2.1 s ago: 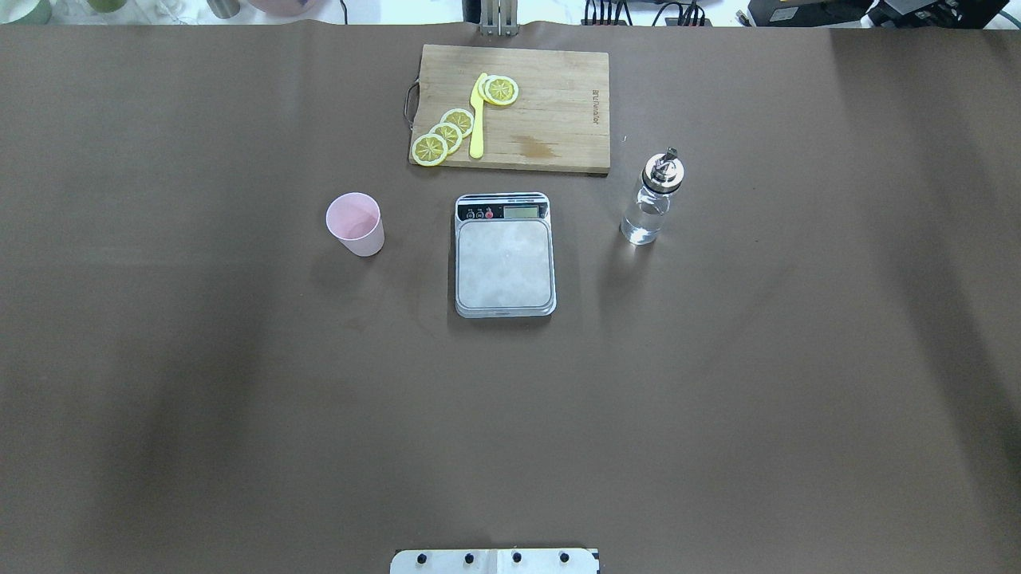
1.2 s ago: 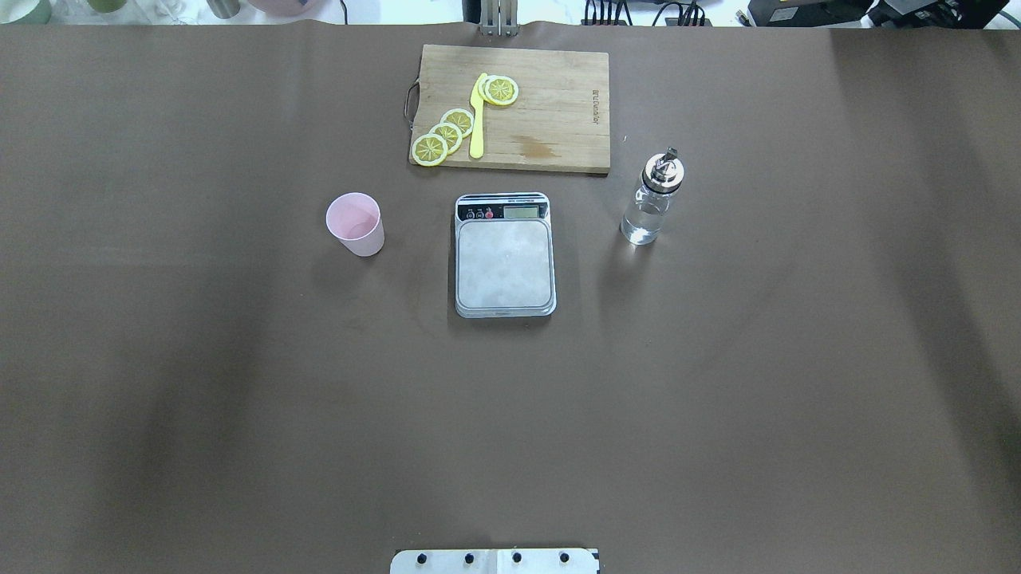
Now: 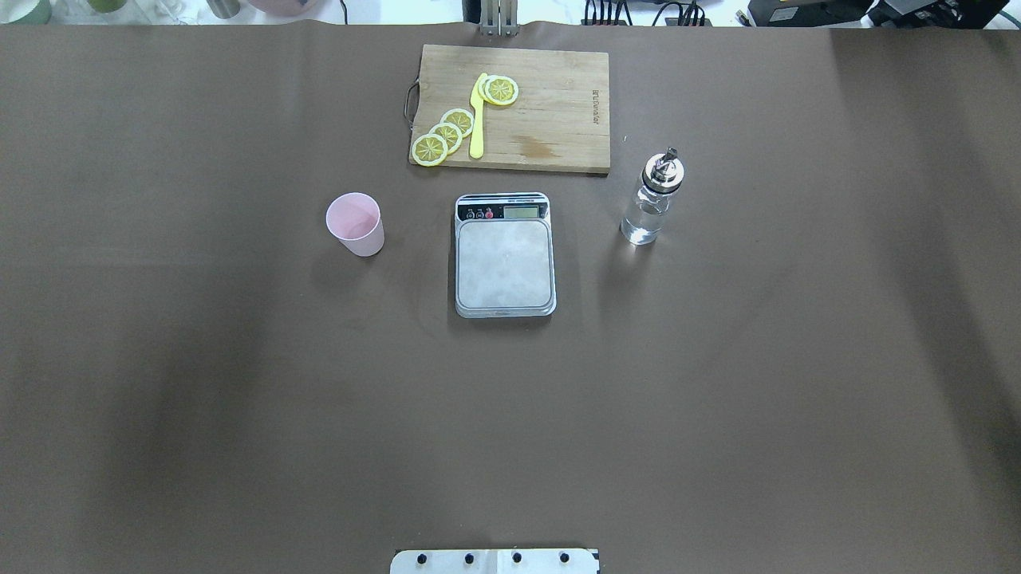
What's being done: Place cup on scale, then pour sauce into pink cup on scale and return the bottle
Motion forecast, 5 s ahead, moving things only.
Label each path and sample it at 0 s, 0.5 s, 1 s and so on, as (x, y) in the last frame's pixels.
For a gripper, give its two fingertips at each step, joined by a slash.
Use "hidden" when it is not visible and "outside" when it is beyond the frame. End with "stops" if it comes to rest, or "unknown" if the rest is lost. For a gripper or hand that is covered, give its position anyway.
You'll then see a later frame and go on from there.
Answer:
pink plastic cup: (356, 223) (356, 223) (356, 223) (356, 223) (356, 223) (356, 223) (356, 223) (356, 223) (361, 202) (425, 179) (486, 180)
robot's left gripper: outside outside outside outside (101, 147)/(173, 136) (251, 194)/(312, 180) (300, 216)/(355, 202) (322, 226)/(347, 220) (337, 214)/(338, 214) (380, 177)/(382, 176) (470, 189)/(471, 188)

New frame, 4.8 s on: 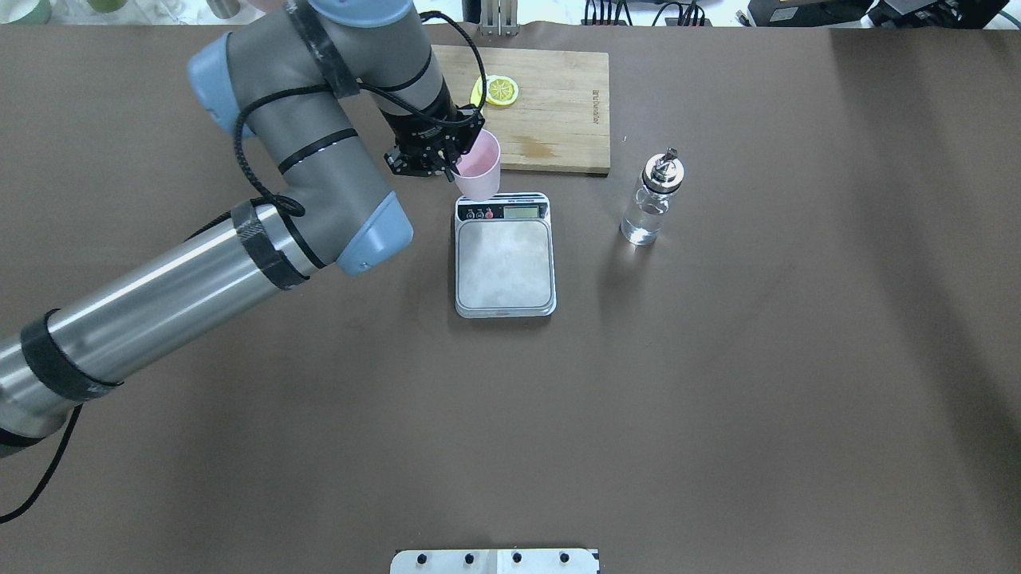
pink plastic cup: (477, 164) (502, 205) (504, 216) (504, 225) (504, 233) stops
robot's left gripper: (448, 175)/(450, 175) (479, 215)/(480, 214) (473, 229)/(475, 228) (478, 246)/(484, 243) (450, 248)/(499, 224) (365, 185)/(430, 159) (294, 150)/(361, 129) (250, 148)/(318, 133) (228, 148)/(296, 138) stops
robot's right gripper: outside outside outside outside outside (994, 182)/outside (852, 173)/(919, 163) (746, 212)/(815, 202) (673, 259)/(738, 249) (647, 257)/(706, 245) (639, 242)/(695, 224)

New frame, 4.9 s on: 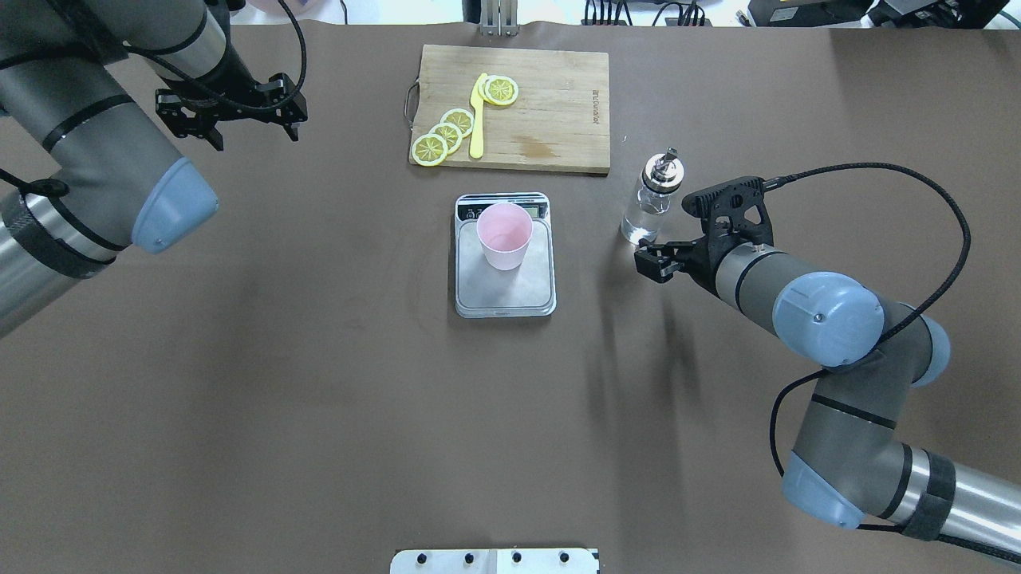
glass sauce bottle with metal spout: (651, 199) (651, 199) (651, 199) (651, 199) (651, 199) (651, 199) (648, 199) (645, 191) (645, 175) (638, 168) (615, 182)
robot's left gripper: (224, 143)/(292, 135) (225, 142)/(293, 134) (225, 143)/(294, 135) (225, 143)/(294, 135) (225, 144)/(293, 136) (225, 144)/(293, 136) (224, 144)/(293, 136) (224, 145)/(293, 136) (224, 144)/(292, 136) (191, 133)/(260, 129) (134, 124)/(204, 124)
robot's right gripper: (641, 245)/(697, 226) (632, 229)/(689, 209) (639, 223)/(694, 202) (628, 221)/(681, 200) (625, 224)/(676, 204) (623, 223)/(674, 201) (621, 217)/(671, 196) (624, 204)/(660, 189) (637, 169)/(675, 151) (625, 181)/(663, 156) (597, 194)/(630, 163)

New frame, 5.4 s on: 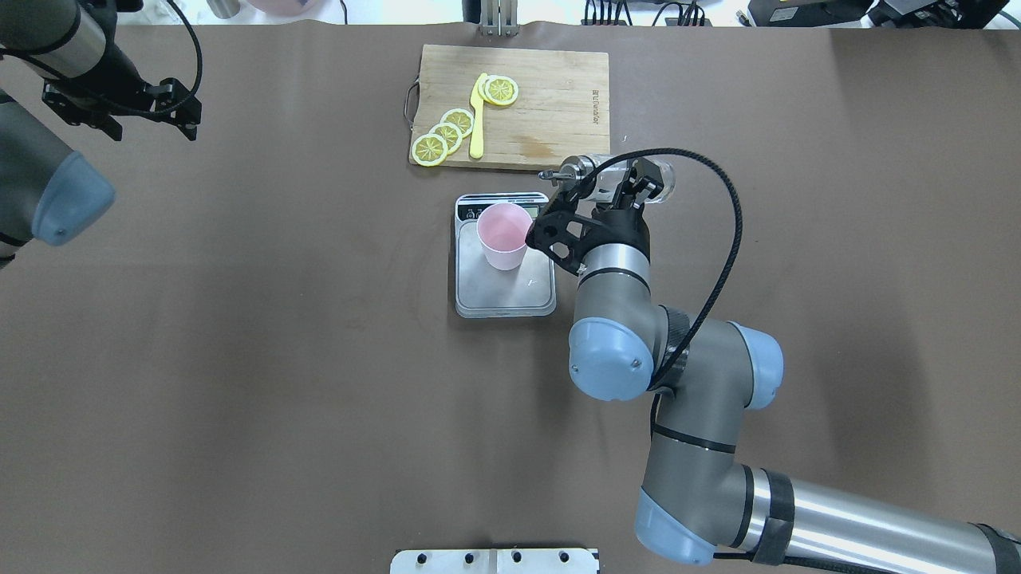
glass sauce bottle with metal spout: (616, 180) (615, 177) (615, 174) (613, 172) (608, 172) (614, 164) (647, 164) (695, 175) (721, 181) (723, 189) (717, 198)
robot's left gripper: (121, 133)/(190, 133) (114, 141)/(182, 142) (110, 144)/(179, 145) (107, 146)/(175, 147) (102, 145)/(171, 145) (103, 143)/(172, 144) (107, 138)/(175, 138) stops
robot's right gripper: (605, 191)/(631, 159) (613, 185)/(631, 153) (613, 181)/(623, 153) (609, 182)/(614, 156) (603, 180)/(613, 152) (595, 172)/(616, 141) (637, 168)/(677, 142) (674, 181)/(720, 165) (700, 183)/(745, 174) (702, 198)/(746, 189) (698, 207)/(740, 194)

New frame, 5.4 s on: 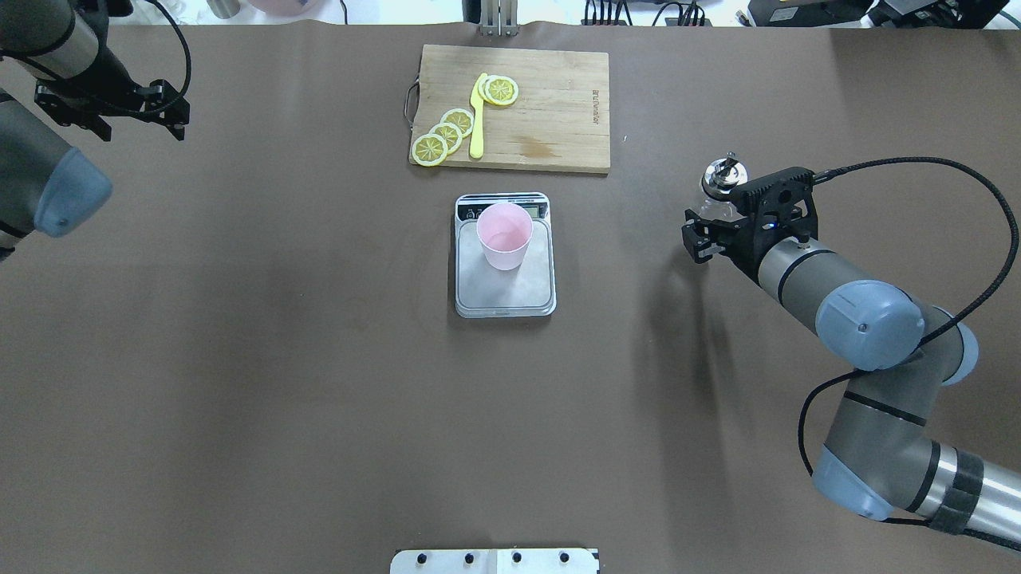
robot's right gripper: (688, 214)/(728, 201) (679, 220)/(718, 207) (688, 217)/(727, 206) (691, 218)/(729, 208) (691, 220)/(729, 210) (690, 222)/(728, 212) (690, 224)/(731, 213) (684, 225)/(738, 211) (712, 251)/(767, 234) (751, 265)/(811, 248) (836, 208)/(901, 191)

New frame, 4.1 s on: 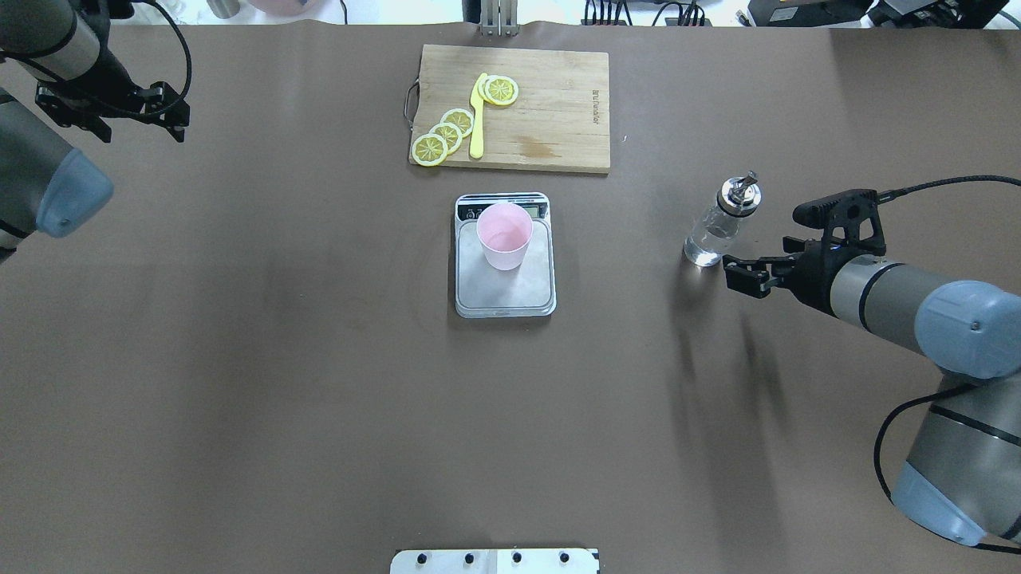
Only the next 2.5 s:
robot's left gripper: (110, 134)/(178, 135) (112, 132)/(180, 133) (97, 116)/(167, 117) outside/(47, 78) outside outside
robot's right gripper: (722, 259)/(777, 243) (766, 257)/(828, 241) (860, 187)/(927, 170) (986, 174)/outside outside outside

